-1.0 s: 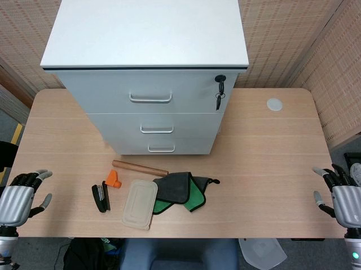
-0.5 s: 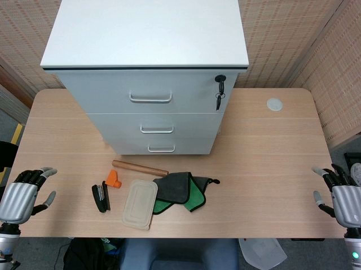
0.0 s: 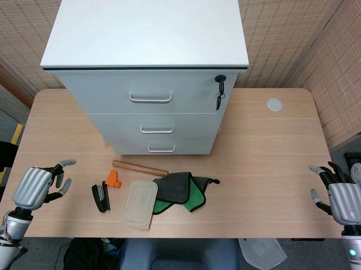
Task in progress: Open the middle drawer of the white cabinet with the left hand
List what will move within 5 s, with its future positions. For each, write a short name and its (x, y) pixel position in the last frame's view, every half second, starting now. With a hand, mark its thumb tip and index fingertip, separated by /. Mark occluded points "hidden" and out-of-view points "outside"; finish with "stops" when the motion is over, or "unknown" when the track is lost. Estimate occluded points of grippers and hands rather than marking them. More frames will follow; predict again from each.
white middle drawer: (156, 126) (156, 126) (156, 126) (156, 126) (156, 126) (156, 127) (155, 130) (155, 136) (155, 139) (154, 142) (154, 143)
left robot hand: (70, 179)/(76, 161) (91, 164)/(107, 150) (115, 154)/(130, 140) (127, 144)/(142, 131) (135, 140)/(147, 129) (138, 142)/(150, 132) (140, 148)/(152, 138) (138, 157)/(150, 148) (135, 165)/(149, 155) (133, 171)/(146, 161) (130, 175)/(144, 165)

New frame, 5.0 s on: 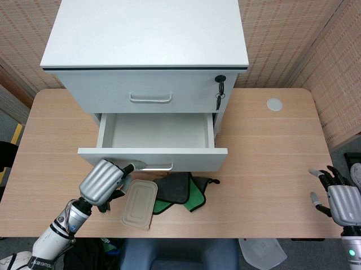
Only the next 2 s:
left robot hand: (130, 175)/(144, 165) (127, 180)/(143, 170) (123, 178)/(135, 167) (97, 182)/(103, 181) (64, 184)/(67, 187)

